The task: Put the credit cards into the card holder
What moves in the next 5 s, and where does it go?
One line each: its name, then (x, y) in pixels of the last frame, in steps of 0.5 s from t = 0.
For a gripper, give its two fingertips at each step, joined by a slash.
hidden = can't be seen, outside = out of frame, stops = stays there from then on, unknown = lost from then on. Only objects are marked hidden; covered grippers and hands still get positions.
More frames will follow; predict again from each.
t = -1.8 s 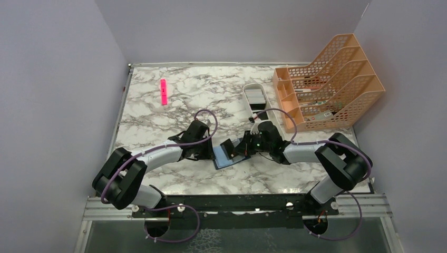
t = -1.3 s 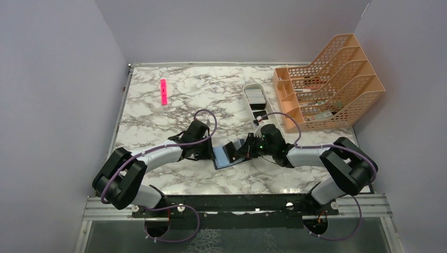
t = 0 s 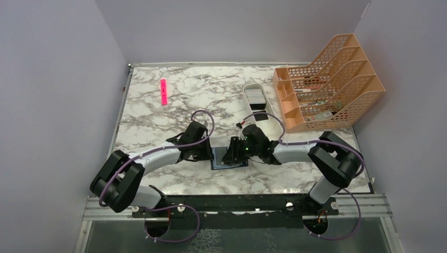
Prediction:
robot's left gripper: (211, 158)/(214, 157) (208, 159)/(212, 158) (207, 147)/(215, 146) (204, 138)/(221, 139) (201, 139)/(219, 141) (197, 135)/(215, 139) stops
robot's right gripper: (223, 159)/(227, 159) (223, 159)/(229, 158) (228, 142)/(234, 138) (253, 107)/(260, 102) (262, 105)/(267, 97) (260, 108)/(262, 98) (259, 105)/(260, 97) (259, 103)/(260, 97) (259, 101)/(259, 99) (261, 99)/(261, 99) (261, 98)/(261, 98)

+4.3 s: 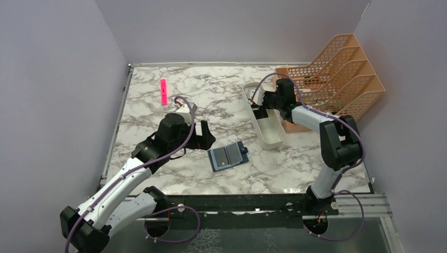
robot's left gripper: (196, 135)/(214, 138) (196, 136)/(215, 138) (204, 137)/(218, 135) stops
robot's right gripper: (260, 97)/(260, 96) (264, 97)/(264, 97) (255, 103)/(255, 103) (263, 96)/(263, 96) (267, 103)/(267, 103) (263, 106)/(263, 105) (262, 108)/(262, 104) (260, 107)/(260, 101) (256, 105)/(255, 98) (255, 100)/(255, 96) (255, 97)/(255, 93)

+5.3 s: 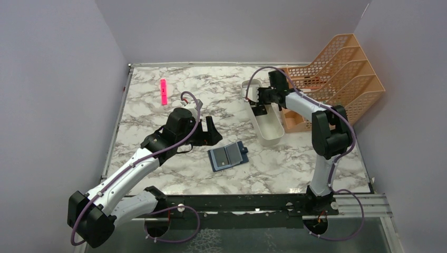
black credit card: (256, 103) (256, 103) (256, 103) (256, 103) (256, 103) (256, 103) (256, 102) (256, 101) (256, 100) (252, 96) (246, 112)
robot's left gripper: (206, 137)/(222, 137) (206, 136)/(222, 137) (206, 137)/(222, 137) (206, 137)/(222, 138) (207, 138)/(222, 138) (207, 137)/(222, 138) (207, 137)/(222, 138) (207, 137)/(222, 138) (207, 137)/(223, 137) (214, 134)/(226, 132) (223, 126)/(232, 123)
robot's right gripper: (255, 98)/(255, 97) (257, 98)/(257, 97) (256, 103)/(256, 94) (255, 102)/(255, 96) (255, 99)/(255, 96) (255, 98)/(255, 95) (255, 98)/(255, 95) (256, 98)/(256, 98) (259, 97)/(259, 97) (256, 94)/(256, 94) (247, 122)/(247, 122)

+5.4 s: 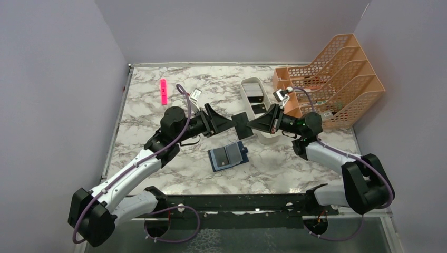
blue card holder: (228, 157) (228, 157) (228, 157) (228, 158) (227, 159) (227, 162) (227, 165) stops
black credit card: (242, 126) (236, 131) (227, 143) (223, 150) (219, 157) (218, 160) (220, 161) (221, 163) stops
robot's left gripper: (230, 125)/(236, 123) (234, 126)/(234, 126) (225, 139)/(225, 139) (219, 150)/(219, 150) (218, 154)/(218, 154) (217, 155)/(217, 155) (219, 156)/(219, 156) (220, 157)/(220, 157) stops
robot's right gripper: (247, 124)/(247, 124) (242, 128)/(242, 128) (244, 130)/(246, 130) (237, 143)/(241, 142) (235, 151)/(239, 149) (234, 161)/(238, 159) (237, 158)/(241, 156) (240, 163)/(244, 161) stops

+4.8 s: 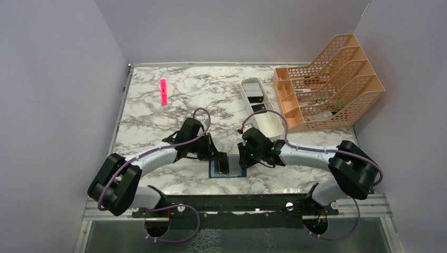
black credit card: (223, 163) (224, 164) (224, 165) (225, 165) (226, 166) (225, 166) (226, 166) (226, 166) (228, 167) (234, 168) (236, 168)
robot's left gripper: (222, 158)/(222, 158) (222, 159)/(222, 159) (223, 161)/(223, 161) (224, 161)/(224, 161) (224, 163)/(227, 162) (218, 161)/(227, 159) (224, 164)/(233, 162) (226, 164)/(235, 162) (227, 165)/(236, 163) (230, 167)/(239, 164) (230, 167)/(240, 164)
robot's right gripper: (240, 163)/(243, 161) (240, 163)/(243, 161) (240, 162)/(243, 161) (240, 162)/(243, 161) (239, 162)/(242, 161) (239, 162)/(242, 161) (239, 162)/(241, 161) (241, 161)/(245, 160) (249, 164)/(253, 163) stops

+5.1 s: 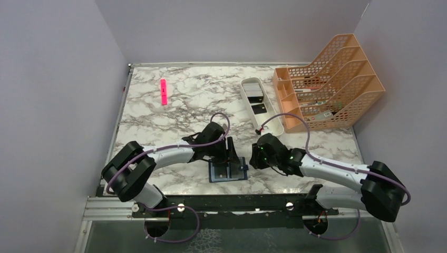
robot's left gripper: (229, 165)/(240, 162) (212, 152)/(223, 148) (206, 159)/(215, 155) (207, 166)/(216, 162) (217, 165)/(219, 163) (222, 163)/(222, 163) stops
robot's right gripper: (250, 162)/(254, 161) (246, 160)/(249, 160) (225, 170)/(230, 168) (229, 169)/(235, 167) (231, 168)/(235, 167) (231, 169)/(235, 168) (224, 167)/(232, 164) (224, 168)/(233, 165) (232, 166)/(241, 164) (237, 164)/(243, 162) (230, 164)/(234, 163)

